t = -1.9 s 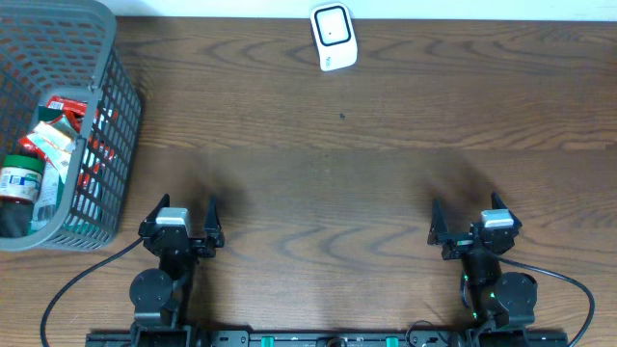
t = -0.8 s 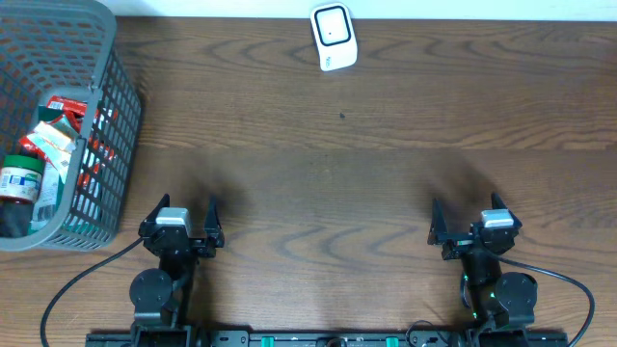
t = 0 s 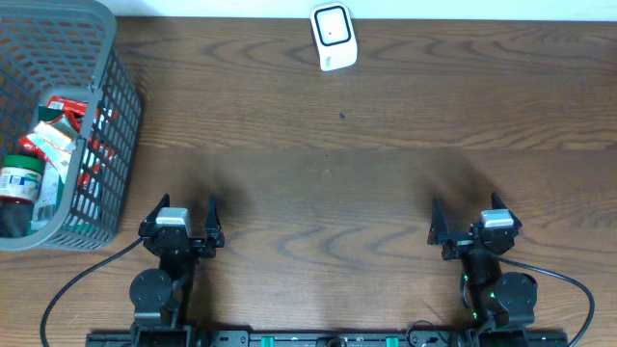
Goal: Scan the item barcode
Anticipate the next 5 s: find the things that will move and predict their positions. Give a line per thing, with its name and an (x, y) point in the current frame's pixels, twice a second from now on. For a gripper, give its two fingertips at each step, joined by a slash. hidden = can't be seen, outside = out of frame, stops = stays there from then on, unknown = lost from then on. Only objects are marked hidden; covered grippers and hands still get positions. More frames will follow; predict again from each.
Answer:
robot's left gripper: (170, 199)/(214, 202) (170, 199)/(214, 202) (170, 199)/(214, 202) (169, 199)/(213, 202) (171, 199)/(214, 202) (180, 206)/(221, 207) (178, 146)/(224, 139) (170, 64)/(219, 57) outside/(34, 35) outside/(30, 95) (23, 150)/(54, 115)

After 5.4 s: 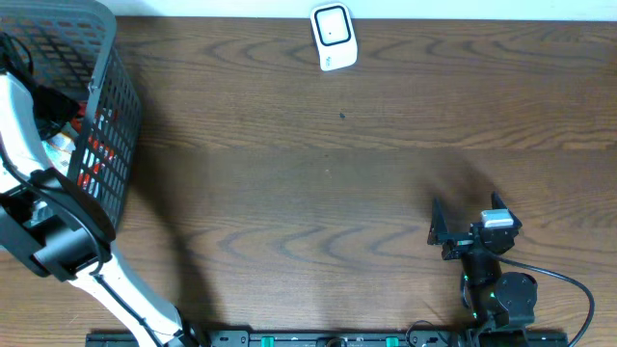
small orange tissue pack: (56, 138) (57, 142) (58, 143) hidden hidden (320, 144) (326, 156) (332, 169) (326, 173) (314, 171) (314, 171)
robot's left gripper: (29, 148)/(57, 119) (41, 143)/(53, 131) (23, 120)/(31, 112) (14, 57)/(24, 47) (254, 86)/(265, 83) (333, 143)/(342, 142) (332, 158)/(360, 158) (334, 163)/(356, 163) (313, 168)/(330, 169) (307, 163)/(312, 163) (298, 162)/(299, 162)

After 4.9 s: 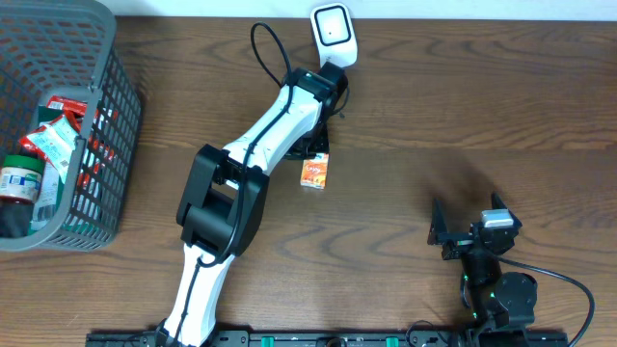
robot's left gripper: (297, 158)/(300, 158) (319, 150)/(336, 151) (332, 159)/(349, 161) (326, 171)/(340, 172) (324, 168)/(338, 169) (320, 172)/(332, 173) (320, 172)/(332, 173) (322, 172)/(329, 172) (320, 171)/(334, 173) (321, 169)/(336, 171) (325, 171)/(339, 174)

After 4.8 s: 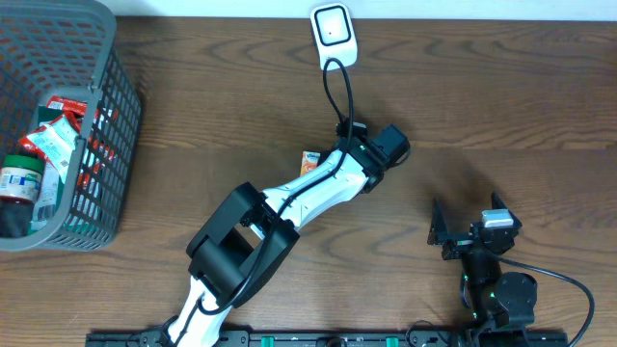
small orange tissue pack: (311, 169) (311, 169) (311, 169) (311, 169) (311, 169) hidden hidden hidden (372, 160) (375, 160) (377, 161)
robot's left gripper: (329, 170)/(343, 173) (324, 169)/(338, 172) (321, 168)/(335, 170) (320, 170)/(330, 172) (320, 171)/(330, 173) (323, 172)/(325, 173) (329, 160)/(331, 160) (352, 132)/(354, 131) (375, 153)/(376, 152) stops

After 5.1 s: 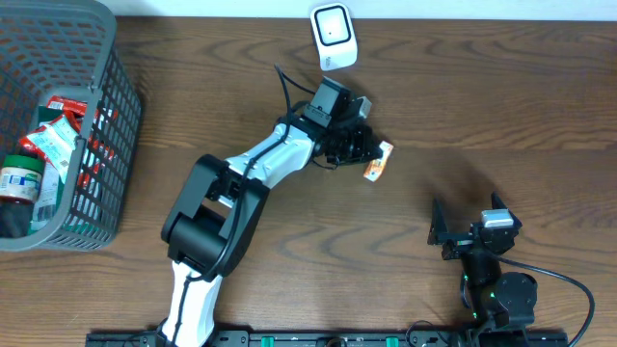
small orange tissue pack: (378, 161) (378, 162) (377, 162) (380, 163) (393, 169) (396, 171) stops
robot's left gripper: (380, 154)/(382, 154) (379, 155)/(382, 155) (367, 154)/(387, 151) (342, 140)/(368, 140) (350, 135)/(381, 145) (293, 133)/(325, 135) (206, 137)/(244, 127) stops
robot's right gripper: (437, 200)/(490, 195) (437, 200)/(490, 195) (437, 200)/(490, 195) (437, 200)/(490, 195) (437, 200)/(490, 195) (437, 200)/(490, 195) (437, 200)/(490, 195) (437, 200)/(490, 195) (440, 199)/(493, 196) (442, 198)/(495, 194) (458, 149)/(516, 152)

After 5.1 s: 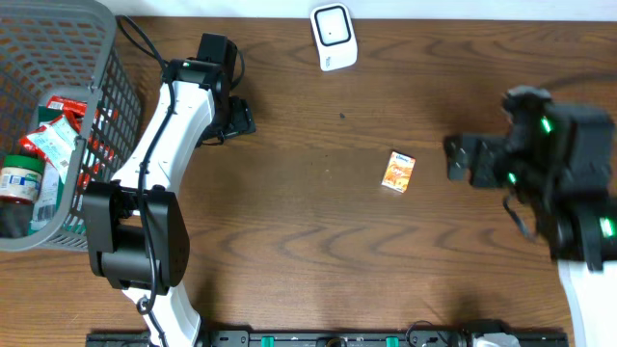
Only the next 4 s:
small orange tissue pack: (398, 172) (398, 172) (398, 172) (398, 172) (394, 172) (397, 173) hidden hidden (416, 174)
robot's right gripper: (445, 137)/(500, 140) (418, 152)/(437, 157) (407, 169)/(422, 174) (406, 165)/(416, 168) (397, 166)/(405, 169) (406, 166)/(406, 166) (436, 161)/(436, 161) (427, 162)/(427, 162) (417, 164)/(421, 163)

